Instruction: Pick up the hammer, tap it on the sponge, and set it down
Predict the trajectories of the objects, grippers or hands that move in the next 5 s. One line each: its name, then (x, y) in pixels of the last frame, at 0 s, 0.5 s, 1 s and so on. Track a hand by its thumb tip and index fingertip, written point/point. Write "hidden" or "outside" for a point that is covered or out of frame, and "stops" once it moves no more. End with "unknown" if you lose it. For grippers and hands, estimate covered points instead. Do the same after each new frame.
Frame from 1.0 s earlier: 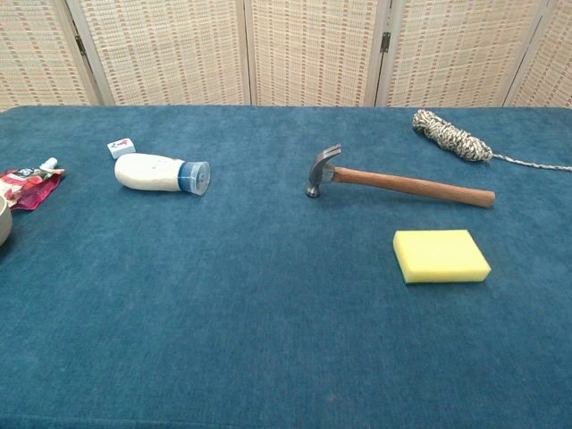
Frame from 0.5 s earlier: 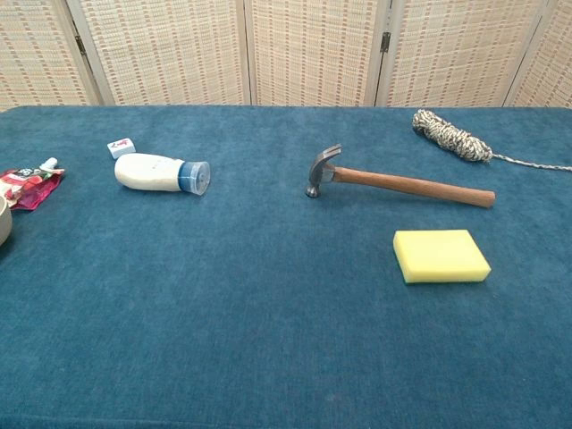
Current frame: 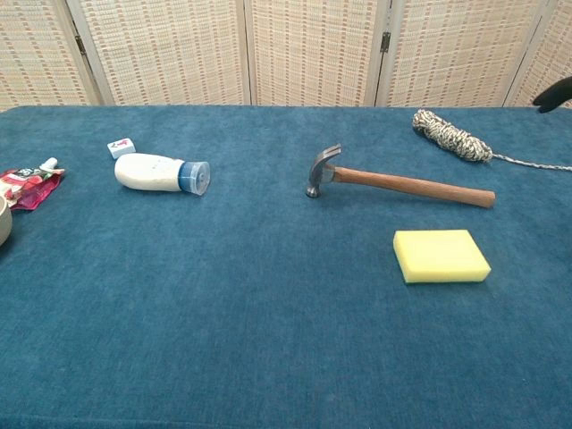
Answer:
claw hammer with wooden handle: (393, 181) (393, 181) (393, 181) (393, 181) (393, 181) (393, 181) (392, 180) (406, 175) (441, 141) (492, 137) (556, 172)
right robot hand: (570, 156)/(533, 104) (433, 173)/(405, 132) (379, 184)/(359, 161) (370, 193)/(354, 170) (365, 189)/(352, 171) (360, 186)/(350, 172) (357, 187)/(352, 184) (368, 185)/(362, 184) (397, 164)/(389, 163) (450, 155)/(437, 156) (522, 187)/(503, 190)

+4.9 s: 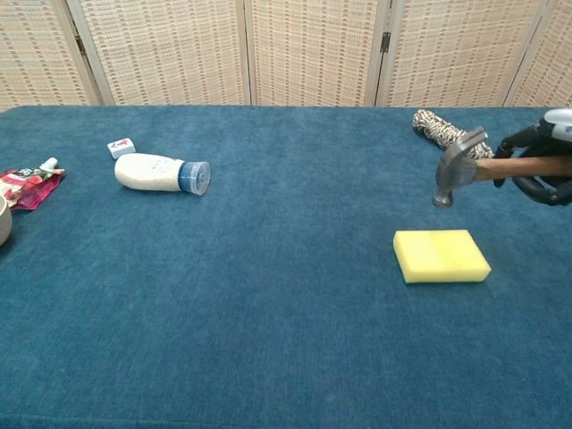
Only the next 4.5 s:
claw hammer with wooden handle: (552, 166) (570, 193) (559, 214) (553, 216) (552, 200) (552, 201) (554, 182) (465, 173) (404, 201) (393, 208)
right robot hand: (517, 181)/(498, 185) (542, 207)/(524, 211) (522, 228)/(505, 231) (515, 230)/(497, 232) (514, 212)/(495, 215) (513, 213)/(495, 215) (514, 192)/(495, 195) (433, 183)/(418, 184) (390, 186)/(377, 133) (513, 164)/(488, 99)

